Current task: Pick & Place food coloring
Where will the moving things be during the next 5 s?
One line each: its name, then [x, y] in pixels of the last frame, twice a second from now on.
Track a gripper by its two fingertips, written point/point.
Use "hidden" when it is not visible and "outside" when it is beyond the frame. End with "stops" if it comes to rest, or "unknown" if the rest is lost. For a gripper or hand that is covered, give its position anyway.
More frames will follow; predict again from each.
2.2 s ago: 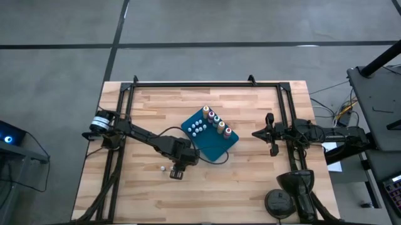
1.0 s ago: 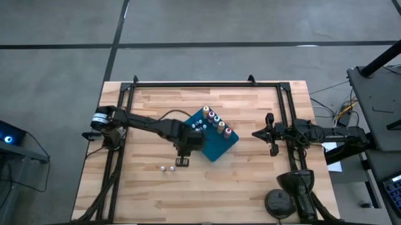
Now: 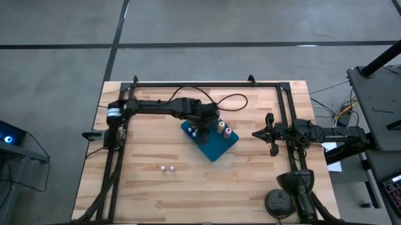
robot's left gripper: [208, 128]/[208, 130] [209, 131]/[209, 133] [208, 129]/[208, 131] [209, 129]/[210, 131] [210, 130]/[210, 132] [210, 130]/[210, 132] [210, 129]/[211, 132] [211, 126]/[211, 130] [209, 135]/[209, 139] [203, 145]/[203, 149] [190, 152]/[190, 156]

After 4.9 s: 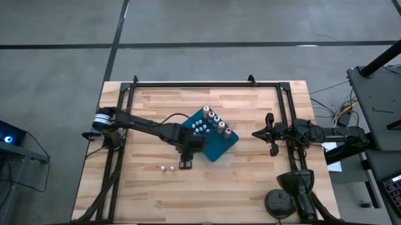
robot's left gripper: [193, 151]/[193, 156] [177, 156]/[176, 161] [168, 166]/[167, 170] [166, 167]/[164, 171] [165, 167]/[164, 172] [166, 168]/[165, 173] [166, 168]/[166, 171] [166, 163]/[166, 165] [173, 145]/[173, 147] [187, 132]/[187, 133] [203, 130]/[204, 132]

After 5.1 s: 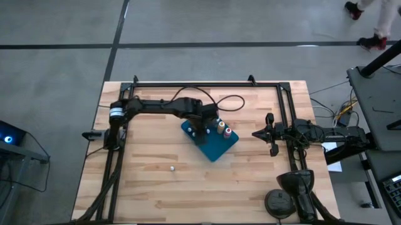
robot's left gripper: [205, 131]/[205, 132] [206, 133]/[206, 135] [206, 133]/[206, 134] [206, 132]/[206, 133] [205, 133]/[206, 134] [205, 132]/[206, 135] [205, 130]/[205, 134] [208, 127]/[208, 131] [207, 137]/[207, 141] [194, 150]/[193, 154] [180, 161]/[178, 165]

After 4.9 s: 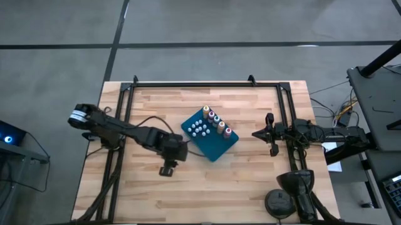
robot's left gripper: [181, 159]/[180, 164] [178, 163]/[176, 170] [175, 165]/[173, 172] [176, 166]/[175, 173] [176, 166]/[175, 173] [176, 168]/[176, 169] [175, 165]/[175, 167] [181, 148]/[181, 150] [193, 137]/[193, 139] [201, 136]/[201, 137] [202, 135]/[202, 137]

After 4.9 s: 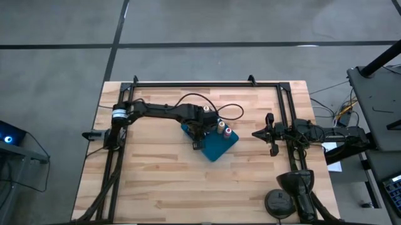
robot's left gripper: [202, 135]/[202, 137] [202, 134]/[203, 136] [201, 135]/[202, 137] [201, 137]/[201, 138] [202, 137]/[202, 138] [202, 135]/[202, 139] [204, 132]/[205, 137] [207, 132]/[207, 132] [217, 128]/[217, 128] [219, 125]/[219, 125] [223, 126]/[223, 126]

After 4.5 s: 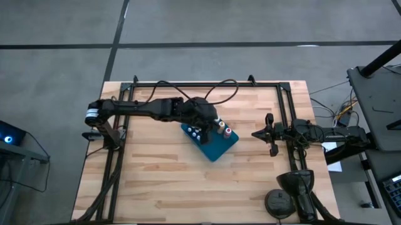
robot's left gripper: [219, 125]/[219, 125] [223, 126]/[223, 126] [221, 127]/[221, 127] [220, 124]/[220, 124] [204, 120]/[204, 120] [181, 125]/[181, 125] [168, 127]/[168, 127] [161, 130]/[161, 130] [155, 130]/[155, 130] [156, 133]/[156, 133] [157, 134]/[157, 134]

